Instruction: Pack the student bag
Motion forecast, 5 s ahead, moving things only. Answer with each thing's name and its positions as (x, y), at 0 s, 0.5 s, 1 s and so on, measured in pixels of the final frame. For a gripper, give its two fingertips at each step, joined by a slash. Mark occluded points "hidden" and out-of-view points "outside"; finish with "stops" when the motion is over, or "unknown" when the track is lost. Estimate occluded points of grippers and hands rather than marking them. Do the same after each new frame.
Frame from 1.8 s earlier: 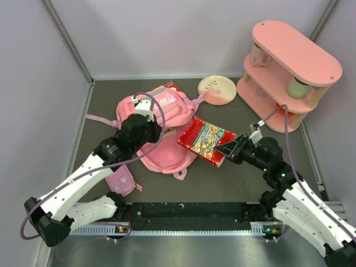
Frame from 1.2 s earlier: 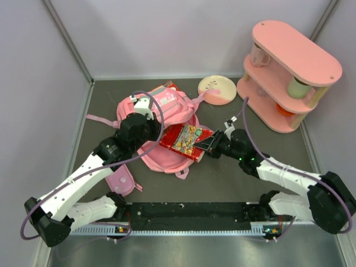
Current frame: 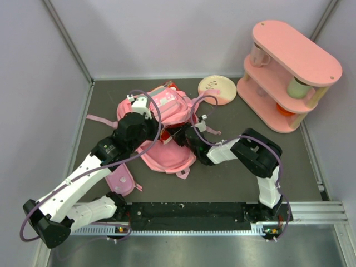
pink backpack: (160, 127) (159, 127) (159, 127) (158, 128) (157, 128) (156, 128) (156, 128) (155, 128) (155, 128) (151, 125) (136, 112)
robot's left gripper: (162, 125)/(162, 125) (160, 124)/(160, 124) (160, 125)/(160, 125) (160, 125)/(160, 125) (156, 126)/(156, 126) (156, 131)/(167, 133) (192, 141)/(205, 150) (189, 138)/(206, 148) (182, 143)/(197, 154) (187, 146)/(187, 146) (146, 109)/(146, 109)
robot's right gripper: (167, 130)/(168, 131) (165, 125)/(168, 130) (170, 134)/(175, 139) (166, 131)/(166, 132) (164, 130)/(172, 135) (198, 130)/(209, 134) (224, 134)/(235, 142) (227, 138)/(237, 146) (229, 139)/(238, 148) (229, 140)/(238, 149) (212, 130)/(221, 136)

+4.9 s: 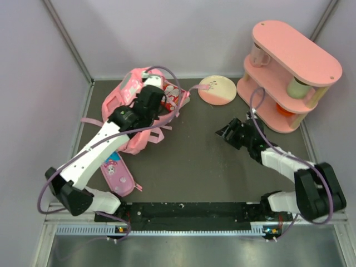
pink backpack: (137, 111) (131, 114) (130, 120) (130, 121) (129, 121) (129, 121) (127, 120) (121, 119) (114, 123) (122, 131) (122, 131)
robot's left gripper: (149, 110)/(150, 110) (142, 118)/(143, 118) (137, 127)/(137, 127) (139, 127)/(139, 127) (141, 128)/(141, 128) (142, 129)/(142, 129) (142, 129)/(142, 129) (134, 126)/(134, 126) (129, 130)/(132, 130) (132, 122)/(150, 119) (158, 92)/(175, 87)
robot's right gripper: (216, 133)/(225, 139) (189, 105)/(199, 110) (177, 89)/(187, 92) (177, 93)/(188, 95) (179, 97)/(183, 98) (180, 99)/(180, 99) (183, 106)/(184, 107) (176, 91)/(187, 93) (168, 96)/(181, 97) (170, 98)/(183, 99) (181, 92)/(194, 96)

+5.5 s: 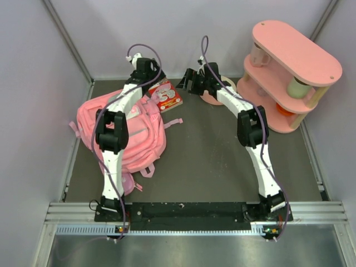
red book with white circles: (165, 95) (165, 95) (165, 96) (171, 103) (178, 110) (186, 120) (208, 148) (217, 159) (215, 156) (209, 149) (202, 150)
robot's left gripper: (149, 84)/(162, 74) (146, 87)/(157, 77) (147, 92)/(158, 81) (151, 92)/(161, 83) (163, 97)/(174, 90) (174, 106)/(188, 99) (186, 123)/(202, 122) (188, 158)/(204, 158) (188, 155)/(203, 154) (191, 145)/(204, 144) (198, 140)/(204, 141)
robot's right gripper: (175, 89)/(187, 92) (171, 95)/(182, 99) (166, 95)/(177, 98) (169, 98)/(176, 100) (180, 111)/(180, 111) (194, 129)/(194, 129) (218, 159)/(218, 159) (227, 170)/(227, 170) (223, 167)/(223, 167) (218, 161)/(218, 161) (212, 164)/(212, 164)

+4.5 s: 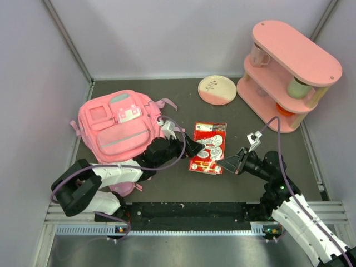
red book with white circles: (208, 148) (201, 150) (187, 142) (178, 136) (181, 135) (180, 134) (177, 134) (178, 137) (180, 138) stops
robot's left gripper: (191, 145)/(203, 144) (199, 140)/(203, 141) (187, 135)/(189, 135) (174, 128)/(175, 128) (176, 126)/(177, 126) (176, 125)/(178, 125) (174, 126)/(175, 125) (168, 128)/(175, 126) (175, 127)/(176, 127) stops
robot's right gripper: (217, 161)/(217, 161) (212, 164)/(212, 164) (215, 148)/(225, 149) (206, 159)/(211, 163) (194, 152)/(197, 157) (183, 151)/(185, 160) (181, 147)/(182, 152) (183, 150)/(183, 150) (188, 150)/(188, 150) (193, 147)/(194, 150) (186, 148)/(188, 153)

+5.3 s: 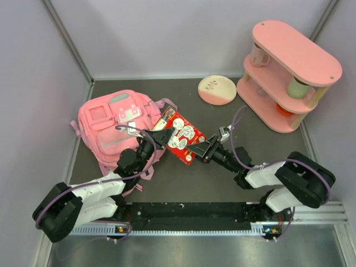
pink backpack: (122, 131) (122, 131) (122, 131) (122, 131) (135, 133) (156, 135) (161, 136) stops
red book with white circles: (180, 135) (194, 131) (210, 130) (220, 133) (232, 132) (252, 127) (255, 126) (253, 128) (251, 129) (249, 131) (248, 132)
robot's left gripper: (172, 127)/(173, 127) (167, 132)/(175, 129) (149, 134)/(168, 135) (142, 155)/(161, 159) (161, 152)/(161, 152) (198, 148)/(204, 152) (189, 138)/(198, 142) (184, 156)/(190, 159) (185, 159)/(194, 164) (187, 163)/(189, 165) (188, 158)/(188, 158)
robot's right gripper: (186, 146)/(187, 149) (191, 145)/(191, 145) (220, 138)/(221, 138) (225, 144)/(226, 144) (231, 143)/(233, 143) (255, 139)/(257, 139) (258, 140)/(259, 141) (255, 140)/(257, 141) (252, 142)/(254, 142) (250, 143)/(252, 143) (250, 143)/(251, 144)

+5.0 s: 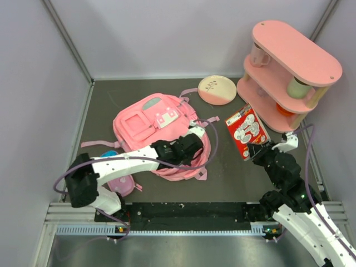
red book with white circles: (248, 132) (244, 133) (242, 134) (242, 134) (241, 134) (239, 135) (239, 135) (239, 135) (231, 138) (217, 143) (202, 148)
robot's left gripper: (187, 155)/(187, 155) (186, 150)/(186, 150) (191, 166)/(195, 169) (189, 163)/(193, 166) (185, 159)/(192, 164) (186, 164)/(192, 168) (187, 165)/(194, 171) (188, 167)/(189, 167) (187, 150)/(187, 150) (172, 127)/(172, 127) (175, 128)/(175, 128)
robot's right gripper: (250, 143)/(251, 144) (245, 145)/(247, 145) (244, 145)/(246, 146) (244, 145)/(246, 146) (243, 146)/(245, 146) (242, 146)/(244, 147) (242, 146)/(244, 147) (242, 146)/(244, 146) (242, 146)/(243, 147) (227, 153)/(228, 153) (208, 157)/(209, 157)

